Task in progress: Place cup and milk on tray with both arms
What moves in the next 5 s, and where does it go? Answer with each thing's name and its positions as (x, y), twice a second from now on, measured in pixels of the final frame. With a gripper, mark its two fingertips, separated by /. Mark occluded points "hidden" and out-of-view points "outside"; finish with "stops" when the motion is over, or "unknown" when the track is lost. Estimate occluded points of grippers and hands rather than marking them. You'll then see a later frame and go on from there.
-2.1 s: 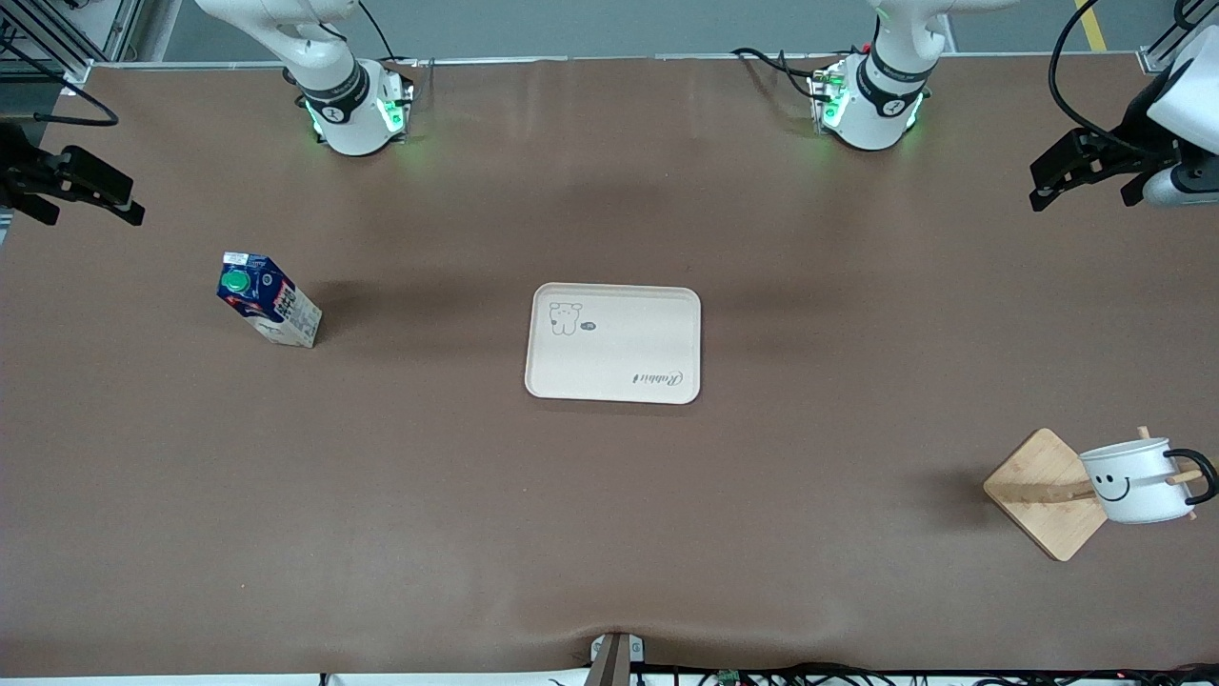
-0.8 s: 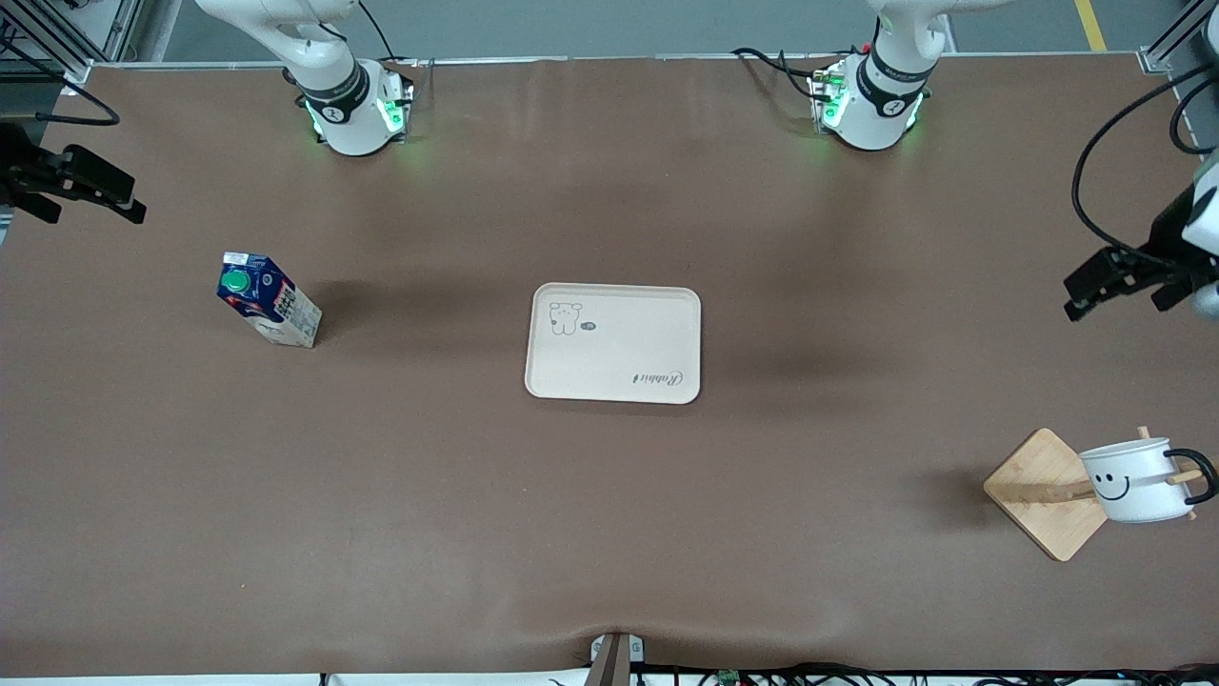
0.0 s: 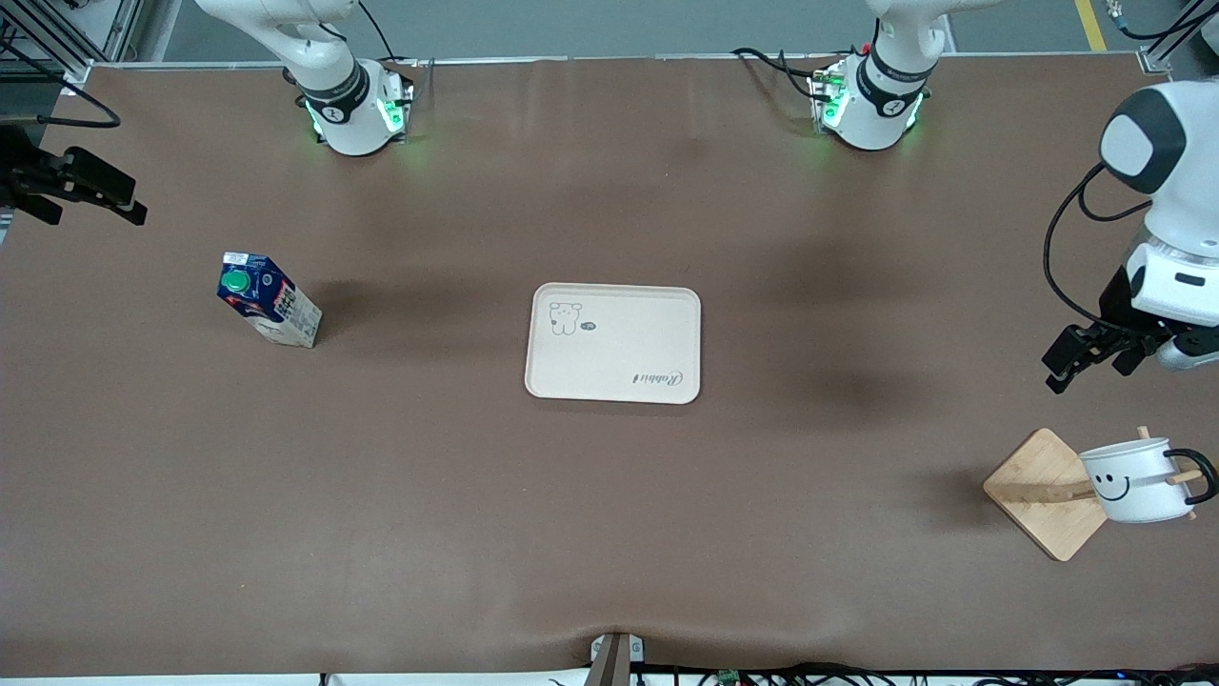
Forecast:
white smiley mug: (1139, 480) (1139, 480) (1139, 480) (1139, 480) (1141, 483) (1145, 490) (1129, 494) (1089, 469) (918, 416) hidden hidden
robot's left gripper: (1056, 389)/(1117, 373) (1068, 431)/(1123, 413) (1063, 455)/(1113, 439) (1072, 469)/(1113, 456) (1078, 482)/(1101, 474) (1088, 484)/(1094, 482) (1075, 487)/(1082, 486) (1038, 454)/(1045, 453) (883, 398)/(890, 397) (735, 343)/(742, 342) (654, 315)/(660, 315)

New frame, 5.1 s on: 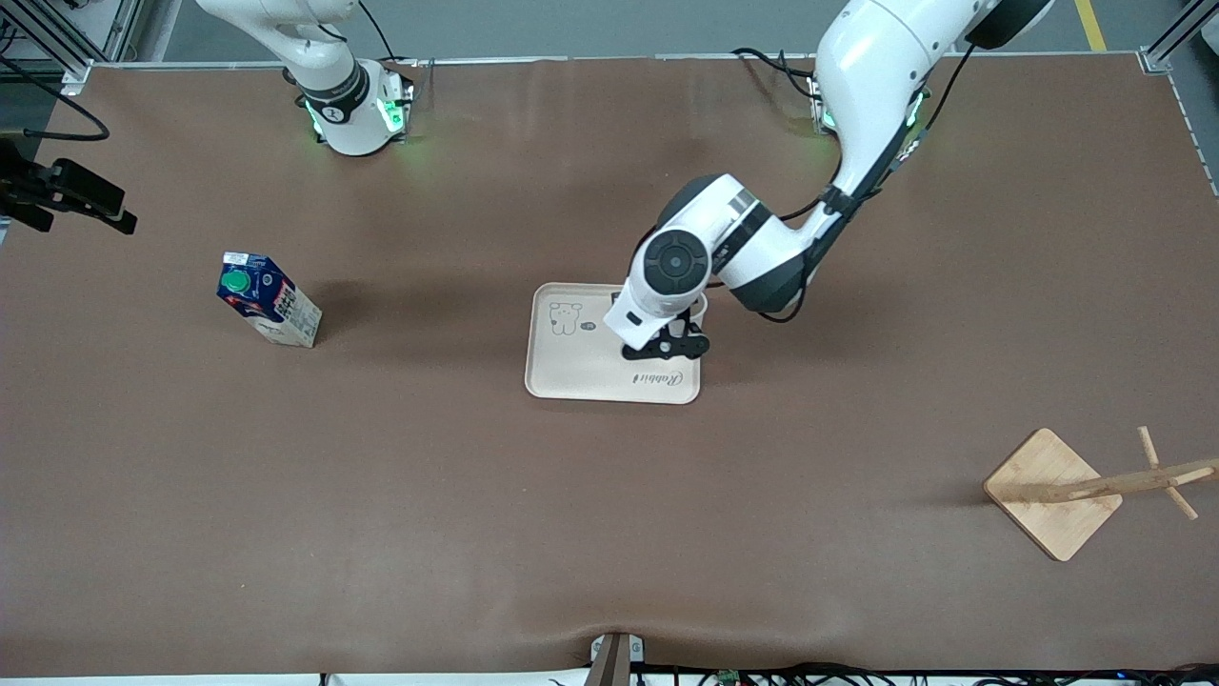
robot's left gripper: (647, 304)/(653, 304) (645, 284)/(651, 284) (643, 284)/(649, 283) (635, 287)/(656, 286) (616, 305)/(668, 303) (710, 345)/(773, 334) (888, 345)/(962, 331) (995, 297)/(1082, 288) (1040, 259)/(1129, 251) (1064, 244)/(1155, 236) (1062, 244)/(1153, 236)
robot's right gripper: (54, 225)/(132, 227) (67, 242)/(143, 244) (82, 256)/(156, 258) (81, 270)/(154, 271) (80, 284)/(151, 286) (101, 287)/(168, 289) (137, 309)/(198, 311) (177, 309)/(236, 309) (198, 287)/(254, 287) (210, 283)/(264, 283) (233, 281)/(281, 283)

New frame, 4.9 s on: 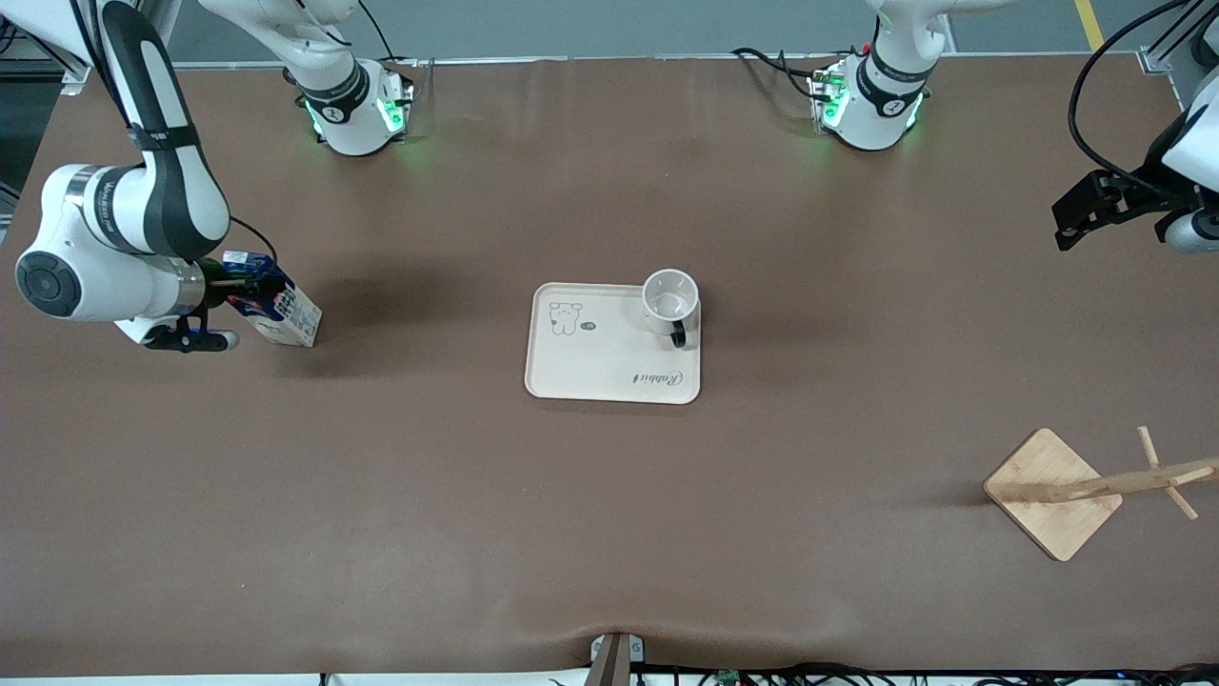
blue and white milk carton: (269, 299) (269, 297) (261, 293) (342, 288) (451, 285) (509, 290) (531, 296) (552, 302) stops
robot's right gripper: (229, 282)/(279, 283) (240, 280)/(277, 282) (225, 277)/(265, 278) (303, 269)/(348, 273) (433, 259)/(475, 266) (529, 271)/(570, 280) (572, 279)/(611, 288) (551, 295)/(591, 300) (532, 294)/(572, 297) (534, 287)/(574, 291) (538, 285)/(578, 289)

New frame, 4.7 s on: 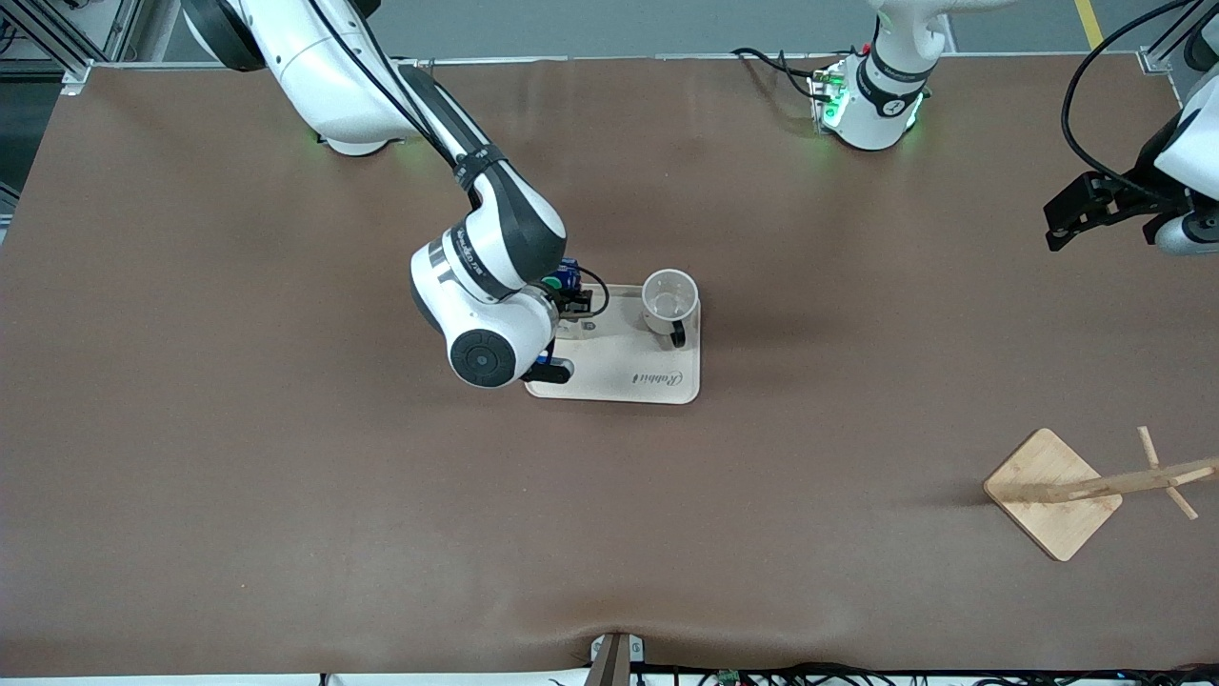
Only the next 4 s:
robot's left gripper: (1053, 244)/(1141, 238) (1054, 244)/(1143, 238) (1055, 244)/(1144, 238) (1052, 244)/(1141, 238) (1051, 244)/(1140, 238) (1043, 241)/(1131, 236) (1038, 236)/(1126, 233) (1026, 240)/(1112, 238) (1019, 246)/(1104, 245)
robot's right gripper: (538, 285)/(577, 289) (536, 286)/(580, 291) (531, 290)/(584, 296) (529, 292)/(583, 297) (462, 305)/(520, 315) (364, 311)/(424, 329) (240, 300)/(294, 326) (90, 256)/(157, 267) (71, 206)/(142, 213)

